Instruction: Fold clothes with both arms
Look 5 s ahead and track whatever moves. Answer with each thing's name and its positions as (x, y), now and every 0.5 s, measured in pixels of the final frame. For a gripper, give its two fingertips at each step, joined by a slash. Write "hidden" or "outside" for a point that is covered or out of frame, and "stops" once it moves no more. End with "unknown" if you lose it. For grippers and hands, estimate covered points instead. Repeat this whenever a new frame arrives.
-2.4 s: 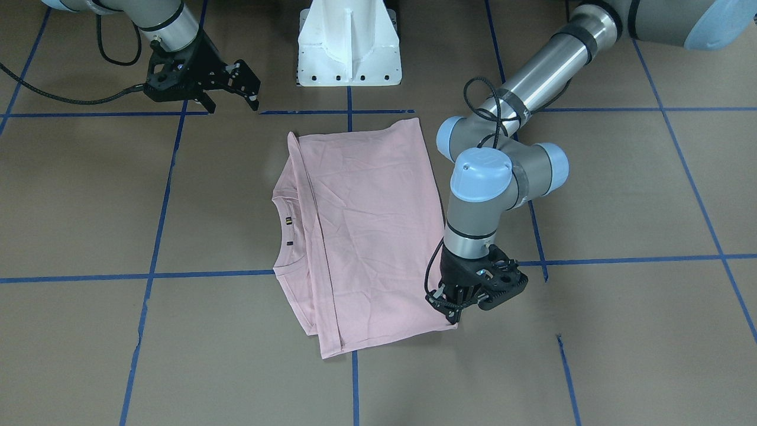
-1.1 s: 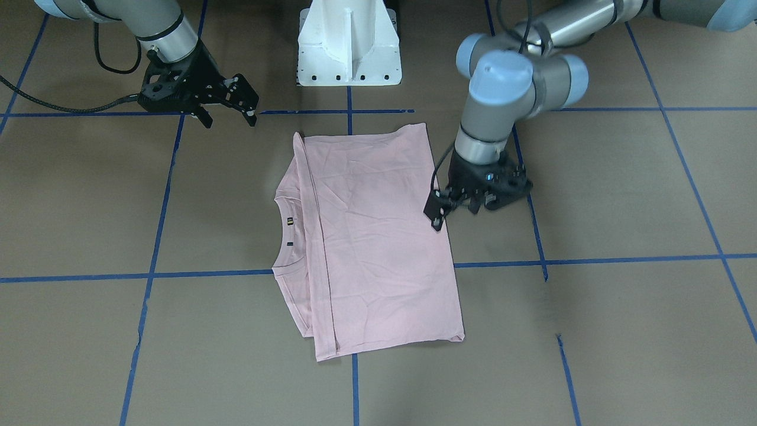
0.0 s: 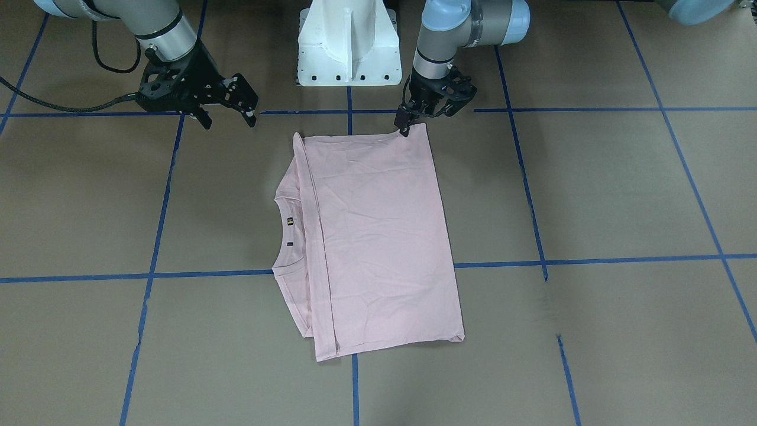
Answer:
robot's left gripper: (427, 118)/(404, 136) (429, 118)/(406, 136) (431, 122)/(410, 140) (423, 128)/(414, 135) (416, 128)/(415, 128) stops
robot's right gripper: (254, 126)/(213, 129) (254, 126)/(213, 129) (254, 126)/(212, 129) (253, 127)/(211, 129) (252, 128)/(211, 130) (270, 145)/(230, 143) (309, 158)/(274, 149) (317, 165)/(284, 153) (320, 164)/(287, 150) (321, 159)/(288, 146) (317, 159)/(295, 151)

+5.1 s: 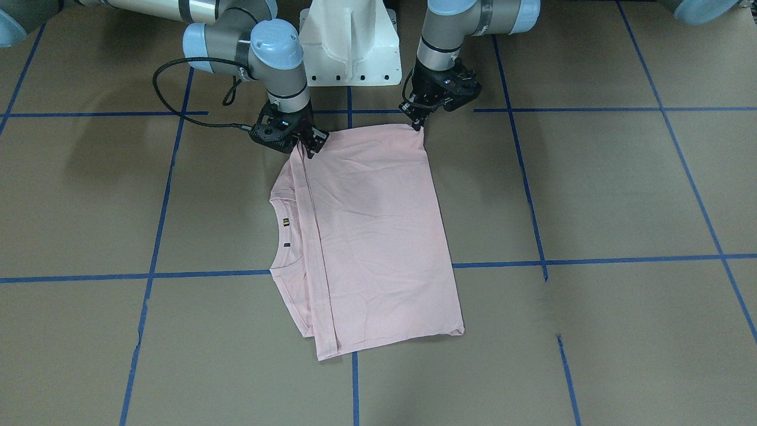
pink T-shirt: (367, 240) (367, 240) (366, 234) (362, 218) (358, 201) (358, 222) (358, 237) (359, 247) (358, 249) stops
robot's left gripper: (417, 130)/(416, 130) (416, 130)/(416, 130) (417, 125)/(417, 125) (411, 93)/(411, 93) (407, 91)/(406, 91) (412, 145)/(412, 145) (411, 167)/(411, 167) (429, 240)/(429, 241) (480, 283)/(459, 298) (524, 280)/(491, 298) (671, 277)/(625, 282)
robot's right gripper: (313, 159)/(298, 153) (308, 157)/(306, 157) (310, 146)/(308, 145) (316, 113)/(314, 113) (311, 123)/(309, 123) (305, 166)/(303, 166) (313, 208)/(311, 207) (316, 263)/(314, 262) (303, 337)/(277, 323) (242, 364)/(199, 343) (52, 344)/outside

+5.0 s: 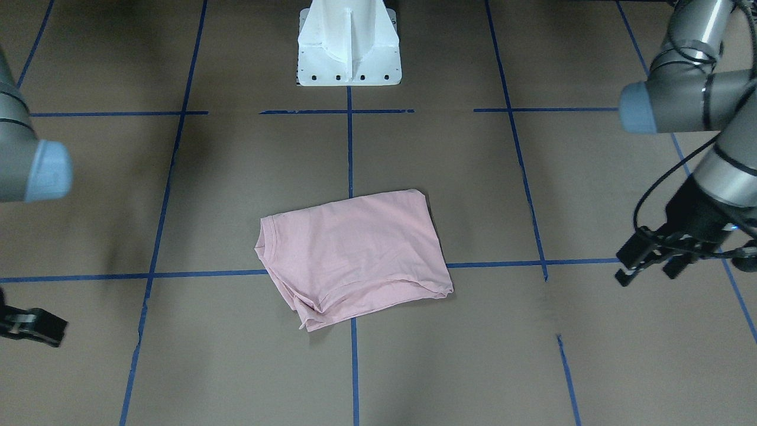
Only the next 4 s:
robot's left gripper: (665, 277)/(620, 283) outside outside outside outside outside outside outside outside
robot's right gripper: (59, 345)/outside outside outside outside outside outside outside stops

